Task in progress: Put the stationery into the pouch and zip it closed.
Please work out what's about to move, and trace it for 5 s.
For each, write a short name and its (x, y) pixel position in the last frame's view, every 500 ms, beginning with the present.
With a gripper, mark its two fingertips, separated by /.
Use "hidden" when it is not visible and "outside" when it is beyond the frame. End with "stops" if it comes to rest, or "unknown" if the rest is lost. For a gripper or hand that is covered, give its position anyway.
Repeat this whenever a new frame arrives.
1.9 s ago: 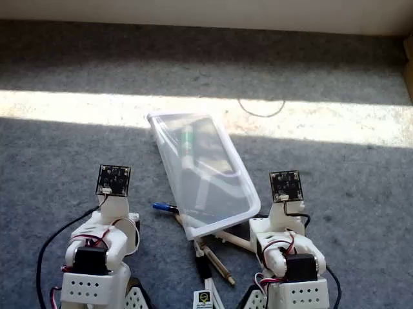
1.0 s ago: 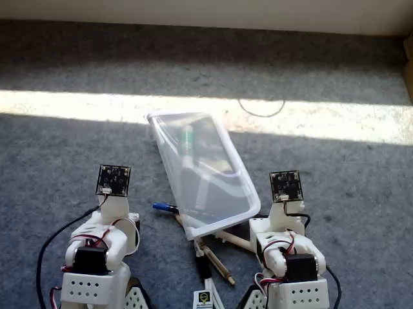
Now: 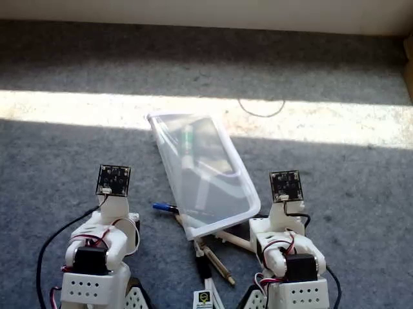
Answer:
right gripper: (258, 216)/(263, 216) (258, 216)/(263, 216) (258, 216)/(263, 216) (267, 211)/(273, 210) (280, 203)/(285, 202) (274, 203)/(279, 202) (257, 208)/(262, 206) (224, 229)/(228, 227) (198, 250)/(210, 242) (195, 269)/(216, 255) (195, 270)/(216, 257)

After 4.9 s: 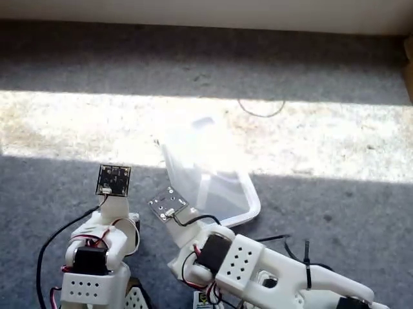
translucent zipper pouch: (202, 173) (203, 172) (205, 163) (208, 153) (210, 146) (210, 147) (210, 148) (211, 152) (206, 147) (206, 145) (205, 144)
beige pen: hidden (205, 250) (205, 248) (206, 246) (206, 244) (206, 244) (206, 243) (208, 243) stops
right gripper: (195, 271)/(217, 257) (197, 265)/(210, 257) (197, 254)/(208, 248) (196, 244)/(206, 238) (196, 237)/(204, 232) (196, 239)/(204, 234) (196, 241)/(205, 236) (199, 243)/(208, 238) (200, 223)/(208, 218) (197, 218)/(205, 214) (194, 214)/(202, 209)

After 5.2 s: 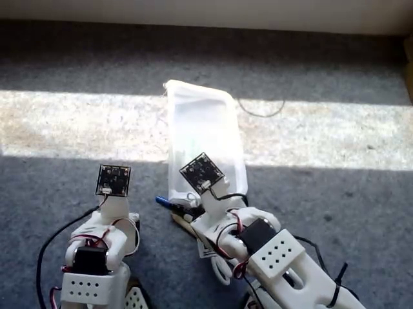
translucent zipper pouch: (205, 143) (209, 140) (210, 138) (211, 136) (212, 134) (213, 133) (214, 131) stops
left gripper: (121, 215)/(126, 215) (121, 215)/(126, 215) (123, 214)/(128, 214) (128, 198)/(146, 201) (134, 183)/(165, 189) (140, 173)/(178, 181) (147, 172)/(181, 181) (154, 171)/(185, 180) (158, 172)/(188, 182) (157, 174)/(190, 185) (155, 177)/(193, 189)
right gripper: (192, 212)/(201, 207) (199, 204)/(208, 200) (202, 204)/(210, 200) (204, 200)/(212, 197) (206, 197)/(214, 193) (206, 193)/(214, 190) (205, 191)/(212, 188) (203, 189)/(211, 186) (201, 188)/(209, 185) (199, 189)/(207, 186) (198, 190)/(205, 187)

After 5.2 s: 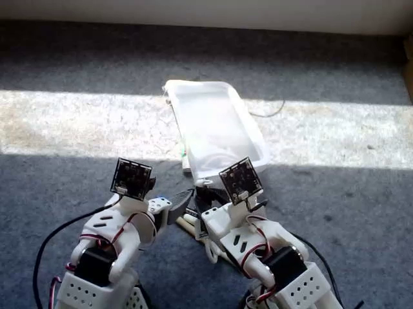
translucent zipper pouch: (216, 132) (213, 133) (212, 133) (209, 130) (206, 130) (203, 130) (204, 130) (204, 130) (204, 130) (204, 130) (197, 129)
left gripper: (155, 178)/(194, 190) (155, 175)/(192, 186) (157, 171)/(191, 182) (163, 167)/(186, 176) (164, 167)/(173, 172) (160, 165)/(165, 168) (161, 165)/(165, 168) (161, 165)/(165, 168) (159, 164)/(167, 168) (154, 163)/(172, 169) (150, 161)/(176, 167)
right gripper: (197, 190)/(205, 187) (191, 194)/(199, 192) (189, 196)/(197, 194) (190, 198)/(198, 195) (198, 193)/(205, 190) (215, 182)/(222, 179) (231, 175)/(239, 172) (243, 169)/(251, 168) (251, 166)/(259, 165) (250, 167)/(259, 166) (228, 173)/(237, 171)

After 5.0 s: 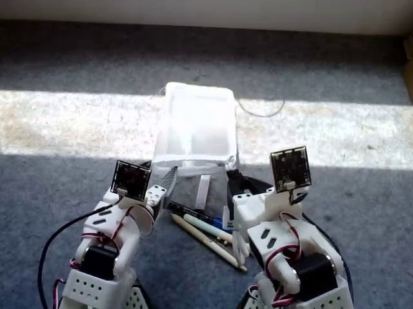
translucent zipper pouch: (197, 129) (197, 131) (189, 139) (174, 141) (165, 145) (149, 143) (134, 140) (132, 137) (130, 134) (125, 131) (110, 134)
left gripper: (150, 161)/(176, 167) (150, 161)/(160, 164) (141, 165)/(147, 167) (128, 161)/(133, 163) (117, 154)/(122, 156) (99, 149)/(105, 150) (82, 143)/(88, 144) (81, 135)/(87, 136) (79, 128)/(85, 128) (74, 121)/(80, 121) (58, 124)/(63, 123)
right gripper: (228, 173)/(237, 171) (229, 170)/(237, 169) (250, 172)/(281, 171) (251, 171)/(286, 171) (249, 170)/(283, 171) stops

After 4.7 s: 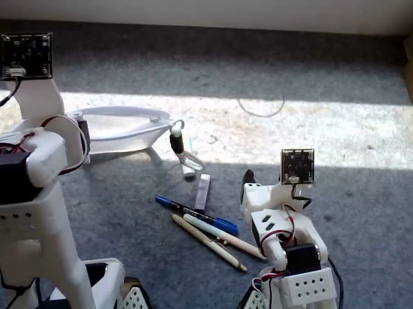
translucent zipper pouch: (118, 130) (105, 137) (98, 131) (97, 130) stops
green and white glue stick: (187, 156) (187, 156) (187, 156) (187, 156) (187, 156) (187, 156) (187, 156) (187, 156) (187, 156) (188, 157) (195, 161)
left gripper: (66, 120)/(72, 120) (52, 126)/(57, 125) (42, 124)/(47, 122) (40, 123)/(46, 122) stops
right gripper: (249, 170)/(283, 171) (249, 170)/(283, 171) (249, 170)/(283, 171) (221, 153)/(254, 151) (194, 137)/(226, 132) (177, 127)/(206, 122) (172, 139)/(200, 133) (172, 145)/(199, 139) (176, 152)/(200, 145) (178, 154)/(196, 149) (186, 160)/(200, 155)

